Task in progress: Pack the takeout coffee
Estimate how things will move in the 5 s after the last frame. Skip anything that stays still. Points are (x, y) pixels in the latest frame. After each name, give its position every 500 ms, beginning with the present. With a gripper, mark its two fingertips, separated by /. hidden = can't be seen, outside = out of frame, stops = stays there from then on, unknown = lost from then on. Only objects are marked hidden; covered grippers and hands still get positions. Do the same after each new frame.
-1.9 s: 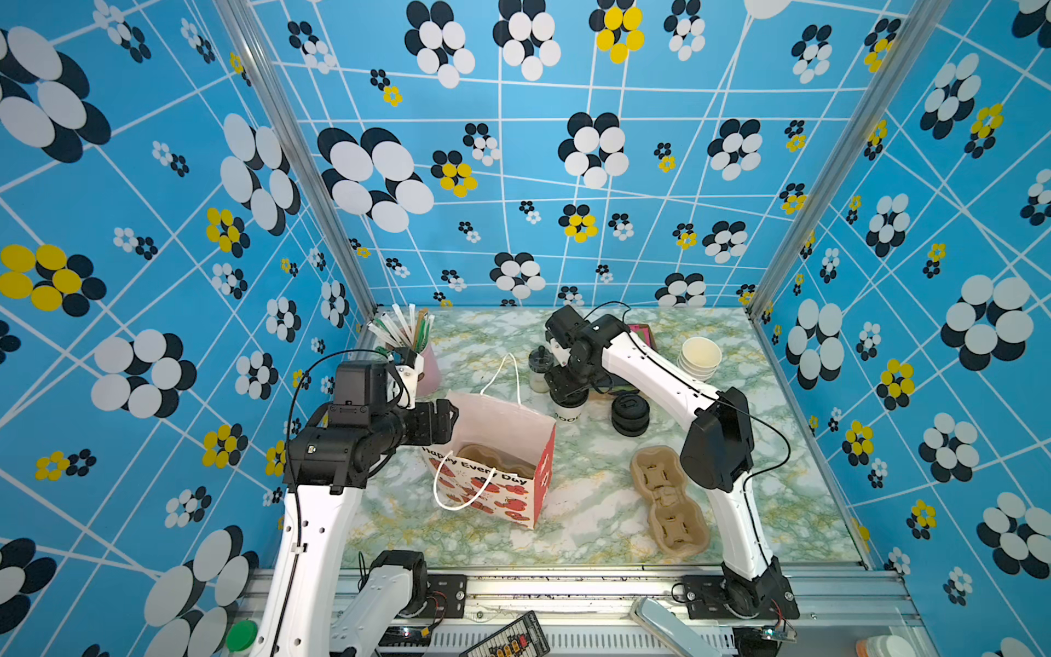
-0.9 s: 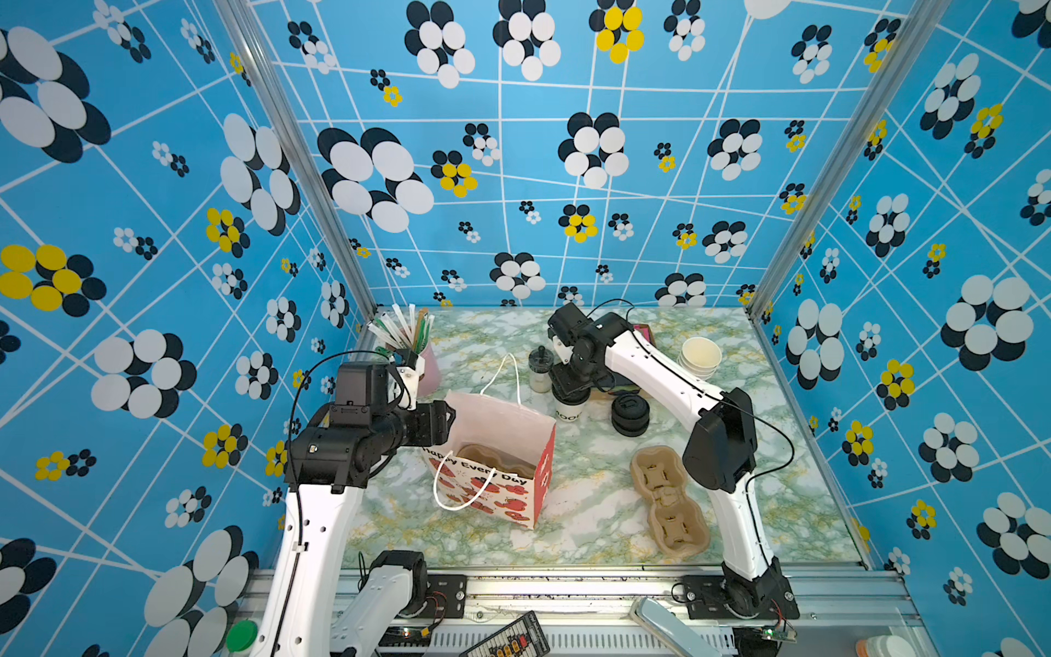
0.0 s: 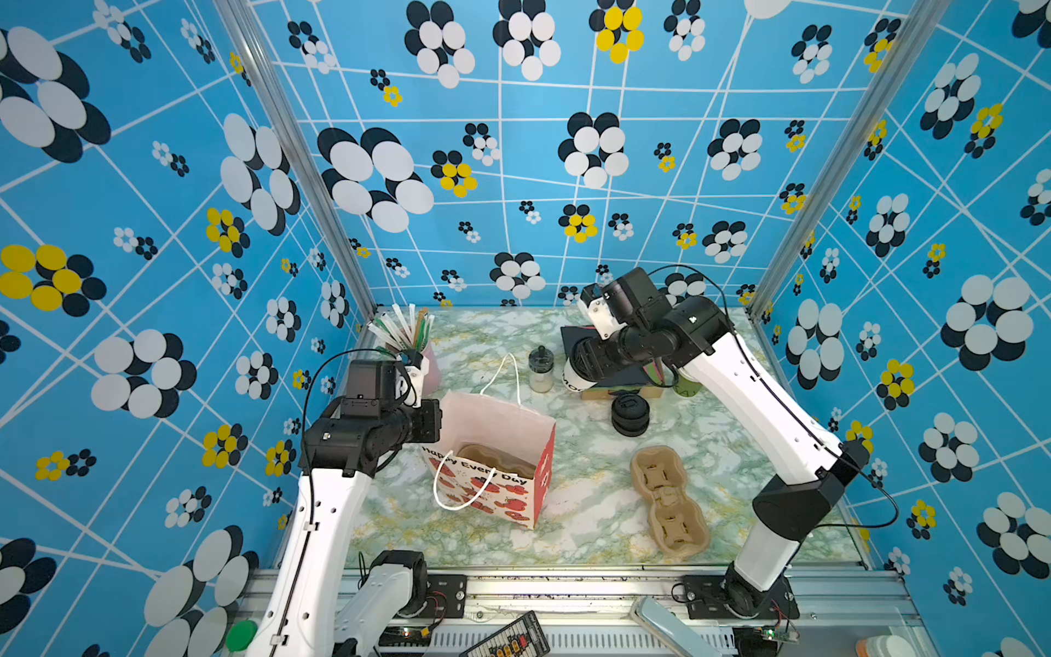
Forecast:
white coffee cup with black lid: (585, 366) (583, 370) (572, 375) (560, 381) (519, 406) (519, 425) (516, 434) (517, 440) (519, 446) (523, 450) (525, 452)
red and white paper bag: (491, 458) (494, 455) (498, 449) (501, 443) stops
robot's left gripper: (438, 412)/(443, 412) (449, 406)/(449, 406) (455, 399)/(455, 399) stops
robot's right gripper: (579, 364)/(606, 351) (579, 371)/(606, 354) (574, 377)/(600, 357) (564, 387)/(588, 364) (522, 412)/(544, 385) (513, 429)/(534, 403) (508, 437)/(528, 410) (511, 447)/(527, 419) (511, 450)/(525, 421) (523, 454)/(535, 426) (523, 457)/(534, 429)

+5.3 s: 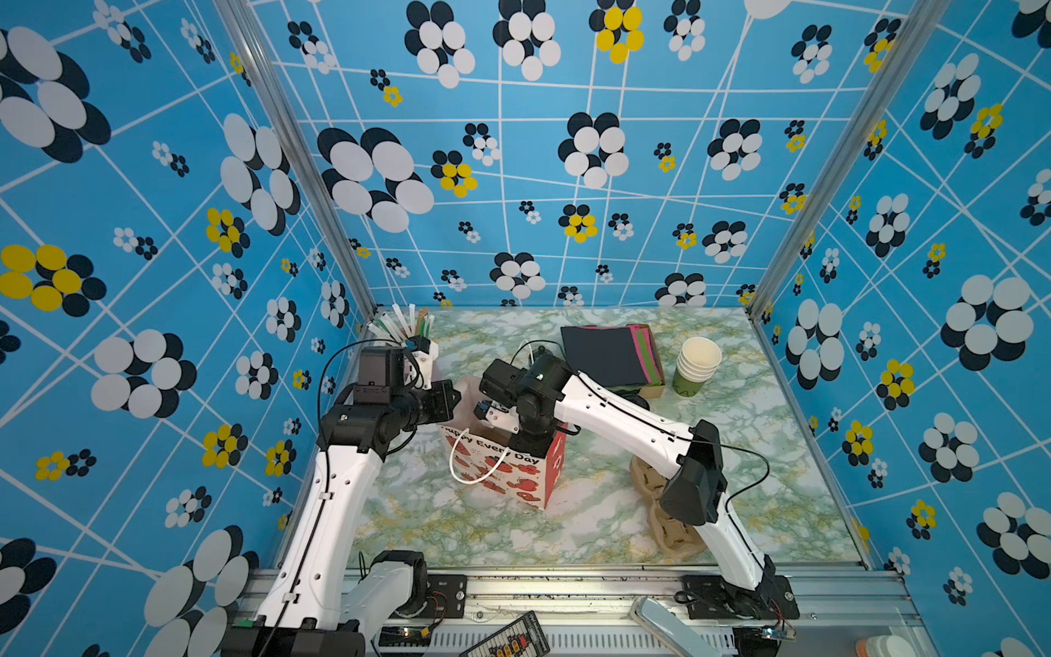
robot's left gripper: (460, 394)/(461, 394) (460, 394)/(461, 394) (460, 394)/(461, 394) (462, 394)/(463, 394) (462, 394)/(462, 394) (462, 394)/(462, 394) (454, 393)/(465, 392) (428, 352)/(455, 351) (386, 308)/(415, 302) (384, 304)/(408, 296) (383, 305)/(399, 299)
robot's right gripper: (526, 461)/(537, 433) (527, 461)/(538, 434) (527, 462)/(538, 433) (516, 455)/(532, 418) (508, 445)/(528, 403) (508, 426)/(530, 381) (531, 406)/(558, 358) (543, 411)/(572, 367) (562, 409)/(595, 369) (578, 412)/(612, 375) (584, 409)/(619, 375)

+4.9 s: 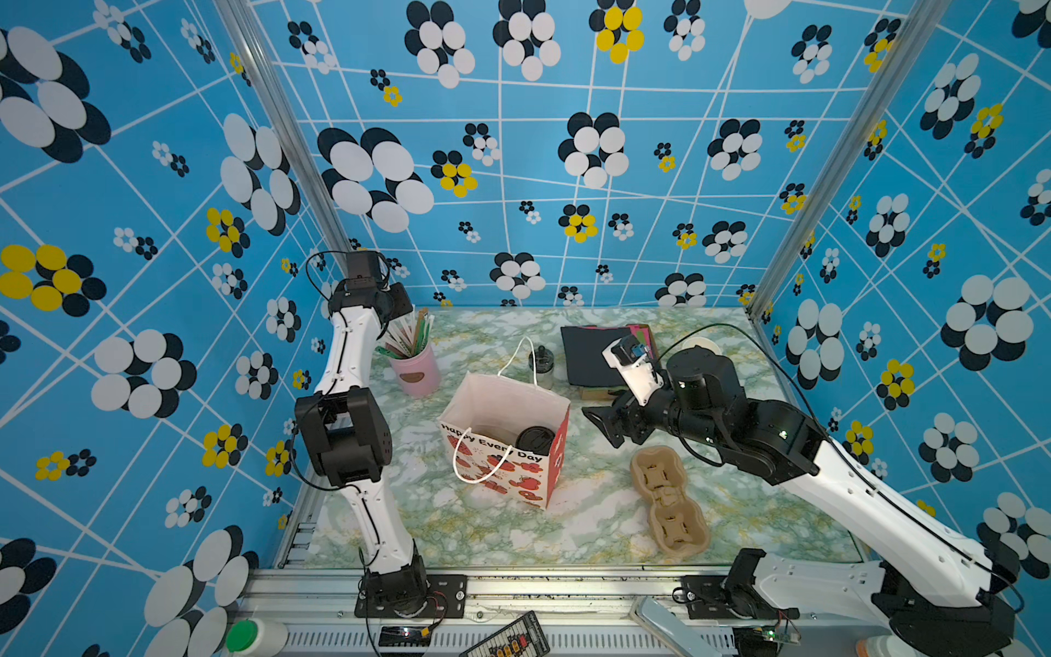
white wrapped straw: (406, 337) (406, 337) (407, 333) (398, 318) (412, 320) (457, 337) (470, 376) (478, 404) (481, 421) (483, 425) hidden
robot's left gripper: (383, 304)/(400, 298) (390, 301)/(393, 300) (391, 293)/(392, 293) (373, 258)/(373, 257) (386, 246)/(386, 246) (452, 269)/(452, 269) (466, 315)/(466, 315) (476, 347)/(477, 348) (483, 370)/(483, 370) (482, 373)/(489, 375) (470, 369)/(493, 375)
robot's right gripper: (584, 410)/(619, 375) (585, 408)/(620, 374) (585, 406)/(620, 373) (584, 407)/(619, 374) (585, 407)/(621, 374) (601, 404)/(638, 371) (603, 405)/(641, 373) stops

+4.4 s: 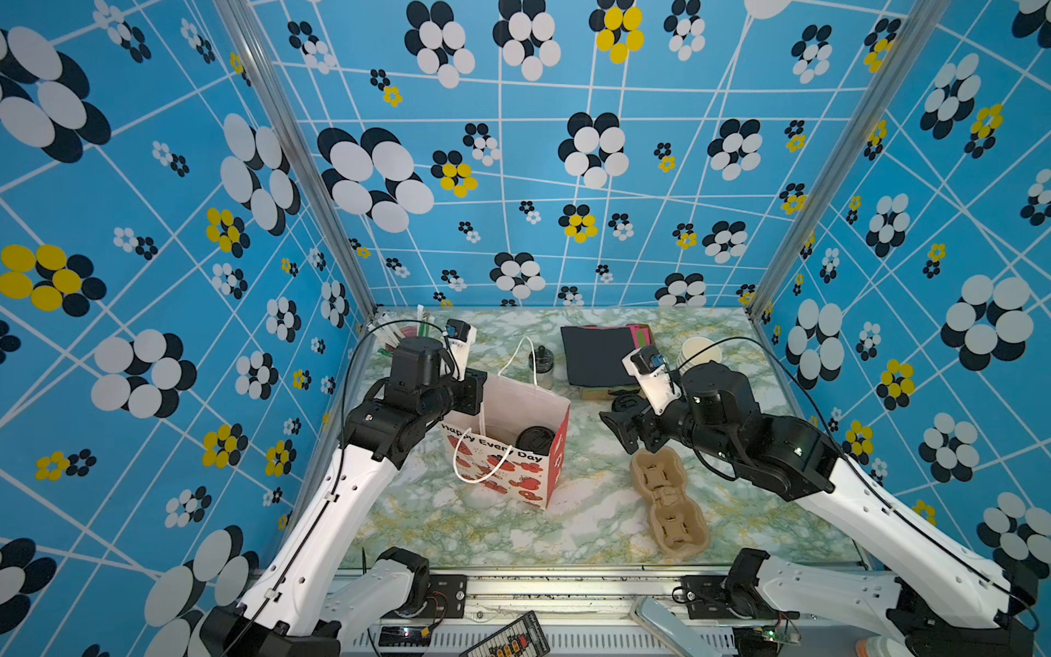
robot's left gripper: (483, 372)/(487, 374) (474, 373)/(493, 378) (462, 369)/(493, 376) (456, 375)/(492, 384) (457, 380)/(494, 389) (457, 381)/(494, 391) stops
robot's right gripper: (602, 414)/(639, 383) (602, 412)/(641, 382) (607, 383)/(649, 368) (593, 365)/(626, 358) (621, 365)/(648, 367) (611, 363)/(634, 366) (567, 351)/(590, 348) (565, 357)/(579, 353) (567, 356)/(575, 354) (569, 350)/(570, 349) (579, 338)/(580, 338)

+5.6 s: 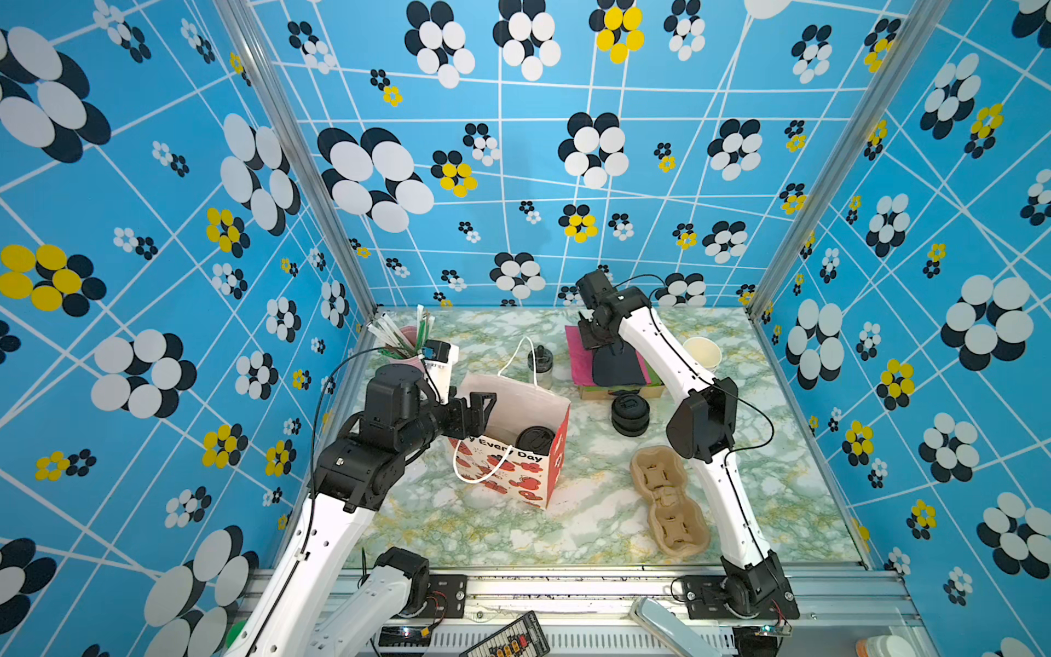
robot's right gripper: (598, 339)/(598, 339) (612, 344)/(613, 344) (624, 346)/(625, 346) (633, 348)/(634, 347) (636, 347)/(639, 346) (632, 354)/(644, 350) (623, 341)/(648, 332) (607, 335)/(638, 321) (632, 343)/(661, 327) (632, 359)/(660, 340) (631, 356)/(661, 337)

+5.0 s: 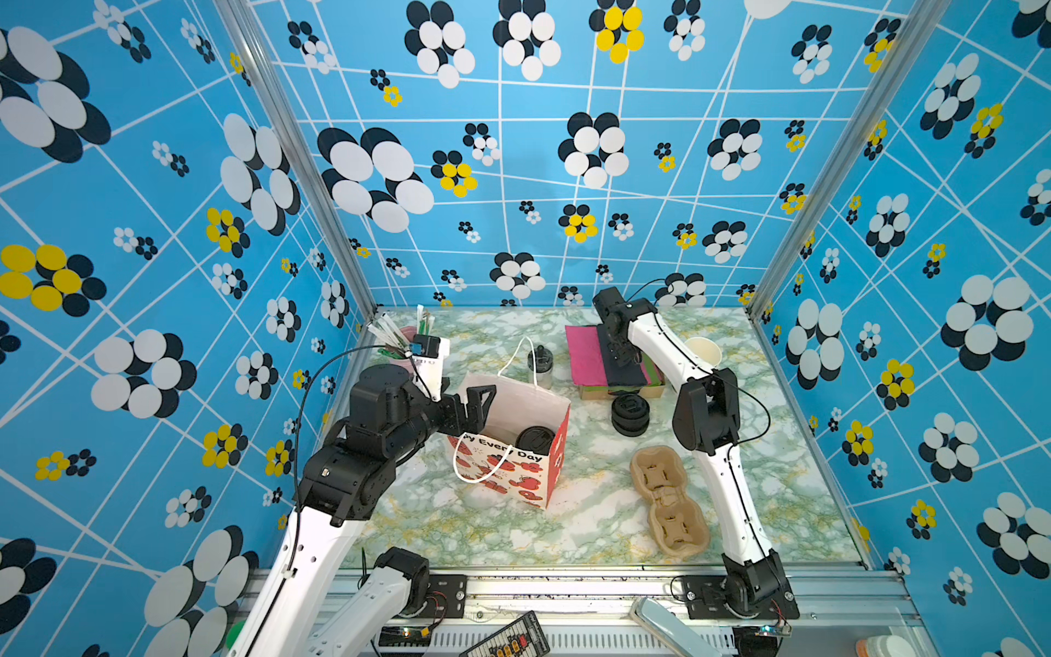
dark gray napkin: (621, 355) (621, 355) (621, 355) (621, 355) (621, 355) (621, 355) (622, 353) (629, 333) (638, 324) (632, 353) (616, 380)
robot's left gripper: (453, 379)/(497, 388) (453, 379)/(497, 388) (453, 379)/(497, 388) (451, 382)/(496, 391) (451, 382)/(495, 391) (451, 383)/(496, 392) (451, 383)/(496, 392) (451, 383)/(496, 392) (466, 372)/(508, 391) (513, 342)/(542, 380) (558, 323)/(566, 376)
robot's right gripper: (631, 355)/(662, 335) (628, 338)/(663, 322) (592, 334)/(616, 323) (595, 352)/(606, 345) (598, 356)/(606, 350) (603, 355)/(608, 352) (610, 352)/(611, 351) (626, 312)/(627, 312) (643, 293)/(643, 293) (639, 343)/(640, 343) (623, 371)/(623, 370)

